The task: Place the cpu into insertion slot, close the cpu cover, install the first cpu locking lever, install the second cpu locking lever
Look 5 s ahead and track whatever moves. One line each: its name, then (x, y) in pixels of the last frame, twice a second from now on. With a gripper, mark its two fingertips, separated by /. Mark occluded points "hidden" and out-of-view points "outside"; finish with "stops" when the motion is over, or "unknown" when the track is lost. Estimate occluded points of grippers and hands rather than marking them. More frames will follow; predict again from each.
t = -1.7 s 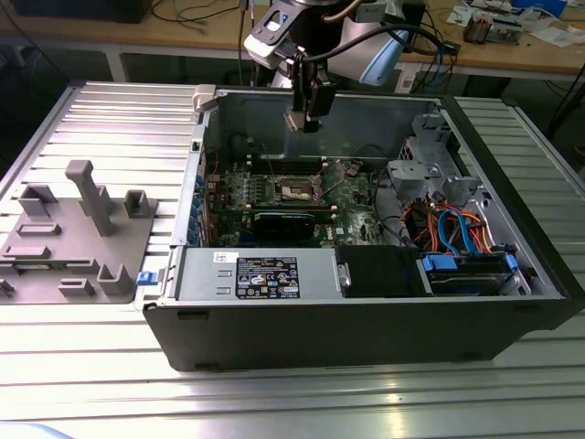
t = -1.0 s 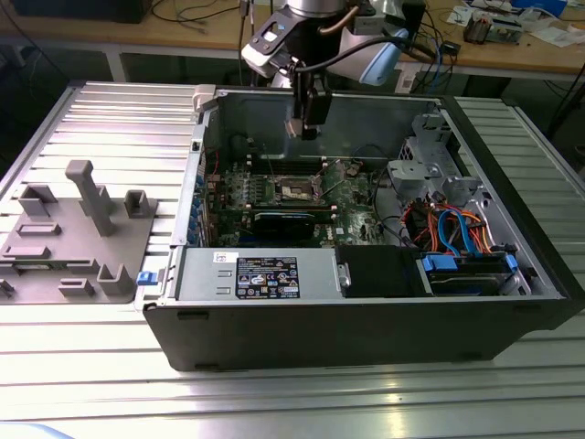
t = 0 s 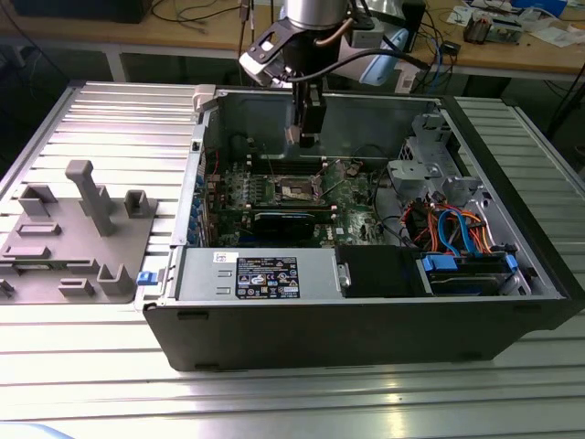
silver CPU chip: (302, 135) (302, 137) (303, 139) (303, 141) (303, 145) (302, 150) (301, 157) (300, 163) (300, 169) (298, 175) (298, 179)
gripper: (305, 148)/(301, 131) (305, 150)/(301, 132) (305, 150)/(301, 133) (305, 152)/(302, 134) (304, 156)/(302, 139) (303, 163)/(301, 146) (303, 169)/(300, 152) (302, 176)/(300, 158) (301, 182)/(299, 165) (300, 187)/(298, 170) (299, 191)/(297, 174)

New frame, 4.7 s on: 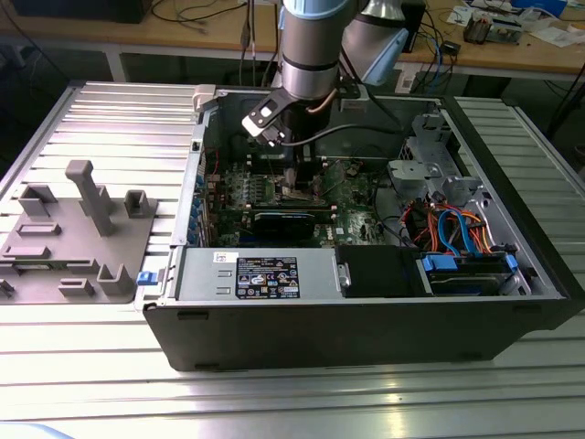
gripper: (299, 189)/(297, 171) (298, 193)/(297, 175) (298, 196)/(296, 179) stops

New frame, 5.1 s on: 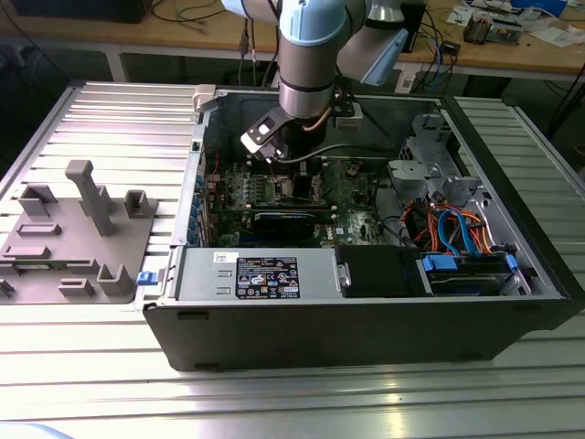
gripper: (297, 200)/(295, 180) (298, 193)/(296, 173) (298, 188)/(297, 177) (297, 184)/(297, 182) (297, 183)/(297, 183) (297, 183)/(297, 182) (297, 183)/(297, 182) (297, 182)/(297, 182) (298, 178)/(298, 178) stops

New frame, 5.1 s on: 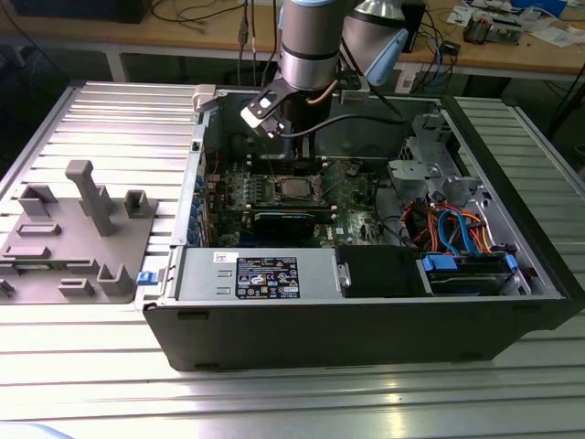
gripper: (299, 175)/(299, 175) (299, 175)/(299, 174) (299, 172)/(299, 172) (300, 170)/(300, 170) (300, 168)/(300, 168) (300, 165)/(300, 165) (301, 162)/(301, 162) (301, 159)/(301, 159) (301, 159)/(301, 159) (305, 159)/(305, 159) (308, 160)/(307, 159)

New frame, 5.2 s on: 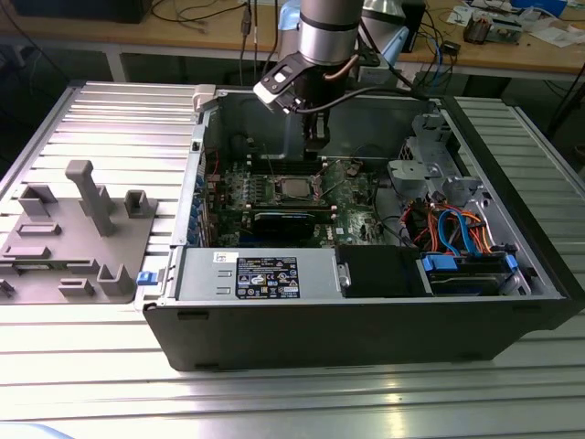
gripper: (309, 160)/(309, 159) (313, 160)/(313, 159) (316, 160)/(316, 159) (320, 160)/(320, 160) (324, 160)/(324, 160) (328, 160)/(328, 160) (330, 160)/(330, 160) (334, 160)/(334, 160) (338, 160)/(338, 160) (343, 160)/(343, 160) (345, 160)/(345, 160)

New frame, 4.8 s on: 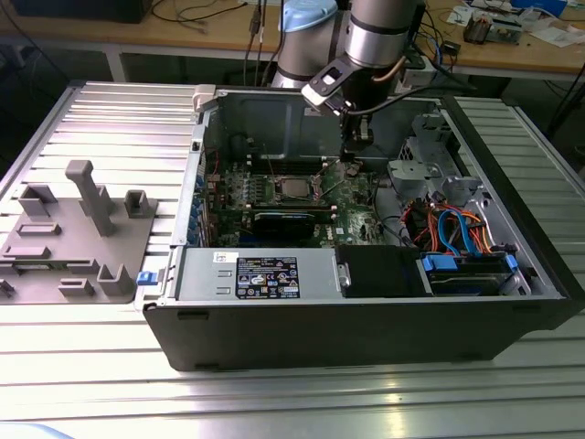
gripper: (345, 160)/(345, 160) (346, 161)/(346, 160) (351, 164)/(351, 163) (353, 168)/(352, 167) (350, 171)/(350, 171) (346, 171)/(346, 171) (345, 171)/(345, 171) (344, 171)/(344, 171) (343, 171)/(343, 171) stops

